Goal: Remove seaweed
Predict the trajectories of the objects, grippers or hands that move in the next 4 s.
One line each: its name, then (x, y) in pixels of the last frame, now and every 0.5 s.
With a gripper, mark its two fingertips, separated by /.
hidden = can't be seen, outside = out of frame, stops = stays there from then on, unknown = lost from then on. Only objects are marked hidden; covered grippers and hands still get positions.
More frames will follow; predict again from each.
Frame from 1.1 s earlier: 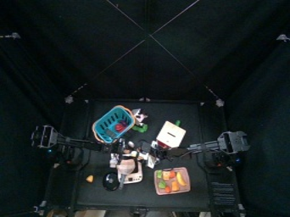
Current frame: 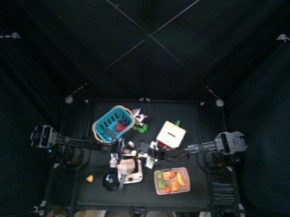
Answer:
yellow and white toy food piece: (135, 154) (137, 154) (139, 155) (141, 155) (144, 155) (146, 153) (147, 152) stops
robot's left gripper: (136, 150)/(134, 159) (132, 149)/(130, 158) stops
robot's right gripper: (139, 161)/(140, 153) (139, 161)/(141, 154) (141, 162)/(143, 154) (141, 161)/(143, 154) (145, 161)/(148, 154) (148, 158)/(151, 152) (151, 157)/(154, 151) (152, 156)/(155, 150) (152, 156)/(156, 149)

